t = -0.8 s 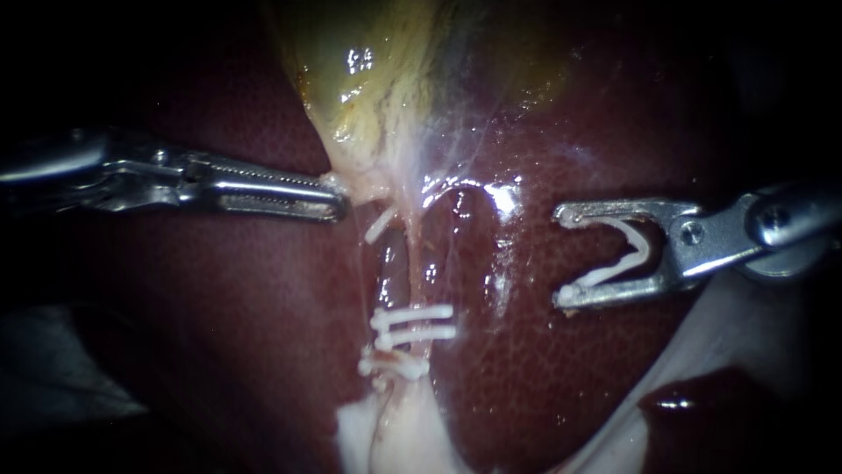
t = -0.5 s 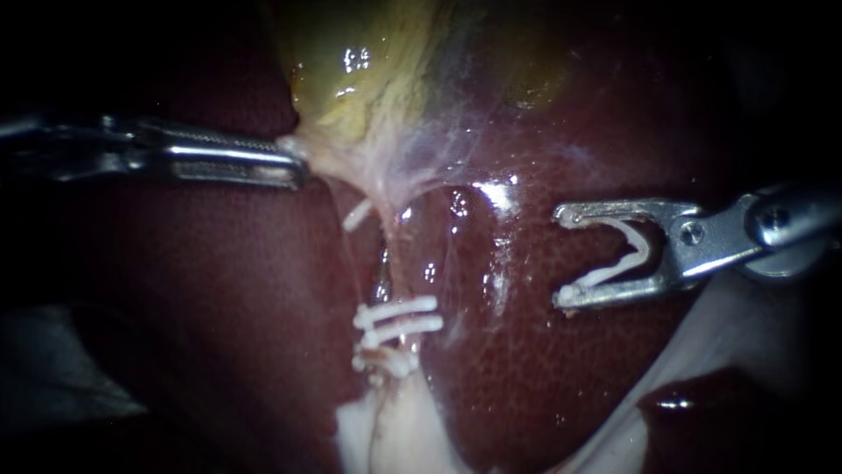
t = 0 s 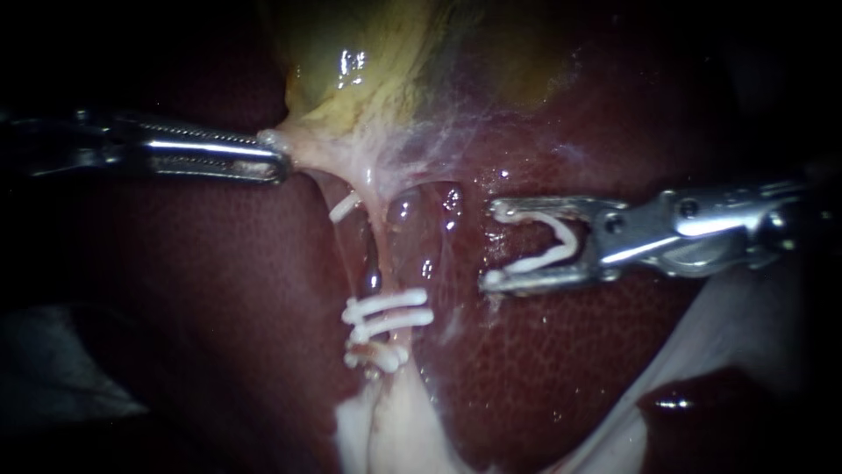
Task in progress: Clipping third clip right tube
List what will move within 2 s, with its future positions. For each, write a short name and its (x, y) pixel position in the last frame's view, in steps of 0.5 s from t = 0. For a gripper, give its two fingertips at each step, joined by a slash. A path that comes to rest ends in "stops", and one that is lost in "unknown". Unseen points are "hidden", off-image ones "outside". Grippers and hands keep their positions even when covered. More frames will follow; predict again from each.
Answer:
white surgical clip: (537, 244) (439, 241) (406, 238) (378, 235) (375, 230)
right gripper: (491, 207)/(482, 282) (404, 215)/(395, 274) (364, 215)/(360, 269) (332, 217)/(331, 261) (330, 226)/(330, 245)

